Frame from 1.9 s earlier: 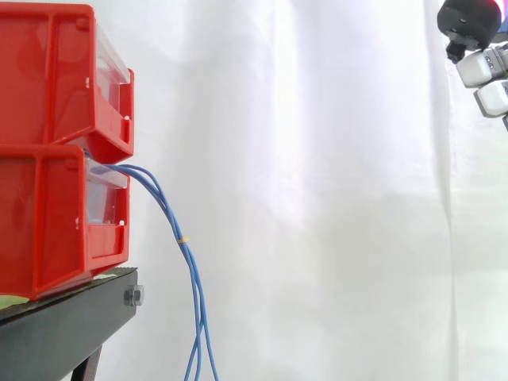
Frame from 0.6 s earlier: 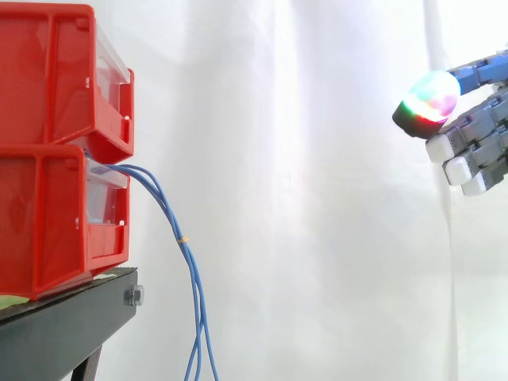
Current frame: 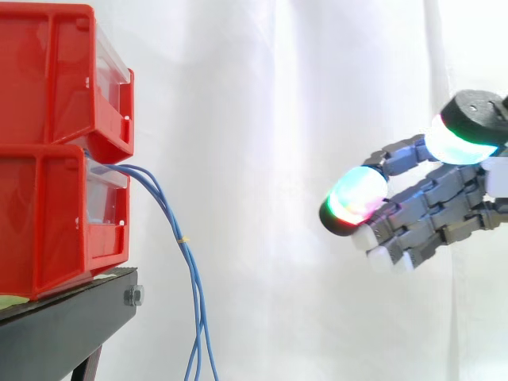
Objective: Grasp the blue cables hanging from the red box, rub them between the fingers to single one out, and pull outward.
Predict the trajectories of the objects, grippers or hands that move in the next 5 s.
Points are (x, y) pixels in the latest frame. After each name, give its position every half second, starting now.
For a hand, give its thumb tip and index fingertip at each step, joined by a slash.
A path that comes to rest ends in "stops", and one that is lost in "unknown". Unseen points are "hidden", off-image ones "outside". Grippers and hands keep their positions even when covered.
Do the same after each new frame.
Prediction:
thin blue cable: (187, 248) (187, 248) (187, 248) (194, 248) (208, 249) (221, 249) (230, 237) (237, 223) (249, 188) (287, 191) (292, 188)
thin blue cable: (185, 250) (185, 250) (185, 250) (191, 250) (205, 250) (219, 249) (228, 239) (236, 224) (248, 189) (281, 192) (288, 189)
thin blue cable: (189, 256) (189, 256) (189, 256) (195, 255) (209, 255) (222, 254) (231, 244) (239, 230) (250, 194) (276, 195) (284, 191)
five-fingered robot hand: (443, 149)/(344, 206) (358, 225)/(271, 276) (273, 278)/(192, 325) (228, 298)/(161, 342) (227, 280)/(182, 324) (227, 262)/(202, 304) (224, 221)/(200, 261) (217, 196)/(196, 227) (230, 163)/(210, 187) (273, 177)/(246, 186) (279, 170)/(256, 182)

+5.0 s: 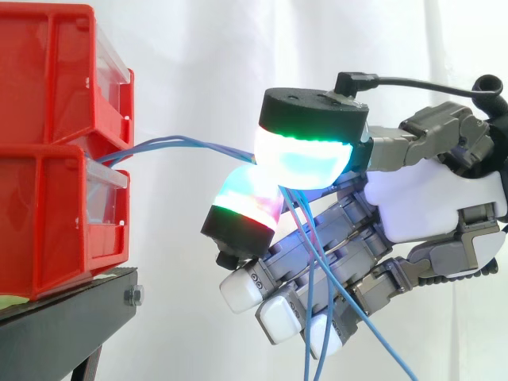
thin blue cable: (292, 189) (298, 175) (297, 148) (293, 134) (291, 131) (291, 135) (290, 138) (288, 123) (286, 109) (297, 126) (304, 137)
thin blue cable: (287, 190) (295, 175) (295, 149) (293, 139) (294, 135) (294, 138) (277, 152) (223, 184) (169, 216) (160, 221) (166, 225)
thin blue cable: (283, 192) (298, 179) (298, 153) (297, 144) (298, 140) (294, 143) (271, 163) (224, 207) (176, 251) (167, 252) (171, 253)
five-fingered robot hand: (279, 172)/(256, 183) (273, 141)/(259, 172) (266, 121)/(259, 142) (257, 107)/(257, 133) (254, 107)/(258, 132) (256, 115)/(255, 135) (261, 120)/(249, 138) (257, 106)/(250, 124) (254, 91)/(251, 111) (265, 110)/(265, 129) (272, 124)/(273, 141)

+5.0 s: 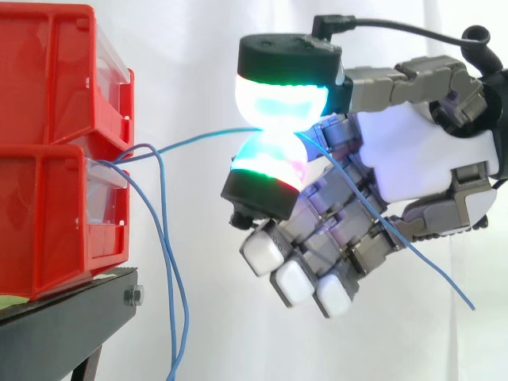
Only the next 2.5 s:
thin blue cable: (304, 137) (286, 180) (268, 223) (260, 240) stops
thin blue cable: (166, 225) (150, 232) (135, 239) (128, 242) stops
thin blue cable: (171, 253) (163, 251) (155, 248) stops
five-fingered robot hand: (272, 124)/(273, 141) (286, 172)/(284, 190) (299, 220)/(294, 239) (304, 241)/(298, 259) stops

